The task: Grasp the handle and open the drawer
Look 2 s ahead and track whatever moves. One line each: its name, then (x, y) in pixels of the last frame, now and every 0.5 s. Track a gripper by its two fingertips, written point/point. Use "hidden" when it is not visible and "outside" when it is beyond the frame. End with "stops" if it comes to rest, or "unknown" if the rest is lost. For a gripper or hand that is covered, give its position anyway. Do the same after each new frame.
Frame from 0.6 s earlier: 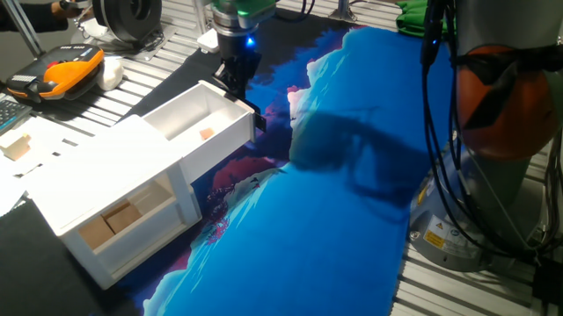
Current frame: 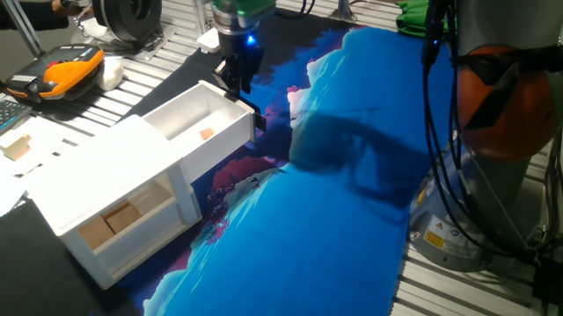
gripper: (236, 98)/(245, 92) (238, 86)/(246, 80) (244, 79)/(245, 78) (245, 75)/(245, 75) (246, 74)/(246, 74)

